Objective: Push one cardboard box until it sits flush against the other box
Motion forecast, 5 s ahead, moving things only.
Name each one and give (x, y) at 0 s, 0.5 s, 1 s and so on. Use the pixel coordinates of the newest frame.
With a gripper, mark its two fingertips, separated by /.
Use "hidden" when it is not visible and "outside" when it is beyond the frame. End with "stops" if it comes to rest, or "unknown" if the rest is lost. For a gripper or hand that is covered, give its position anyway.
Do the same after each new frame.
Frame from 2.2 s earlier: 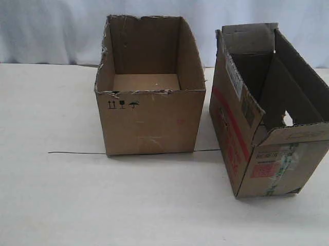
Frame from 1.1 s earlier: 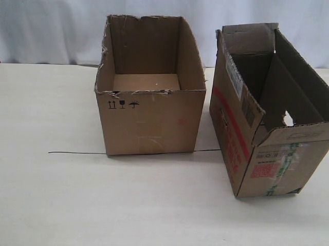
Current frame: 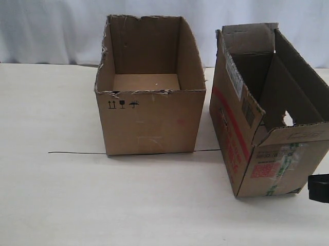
narrow cardboard box with green tape: (269, 110) (269, 109) (264, 102) (256, 90) (251, 84) (248, 80) (248, 80) (241, 79) (236, 79) stops
black robot gripper: (309, 178)/(309, 192) (287, 167)/(286, 179) (272, 154)/(271, 163) (259, 134)/(259, 142) (260, 122)/(260, 130) outside (325, 94)/(325, 99) (286, 86)/(286, 92) (262, 86)/(262, 92) (260, 88)/(260, 94) outside

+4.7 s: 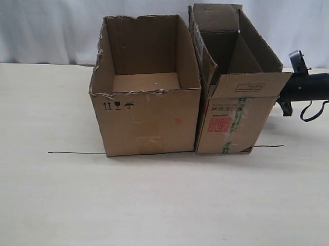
black robot gripper: (260, 88)/(260, 94) outside (311, 121)/(306, 132) (317, 128)/(311, 139) (325, 137)/(318, 148) outside outside outside outside outside outside

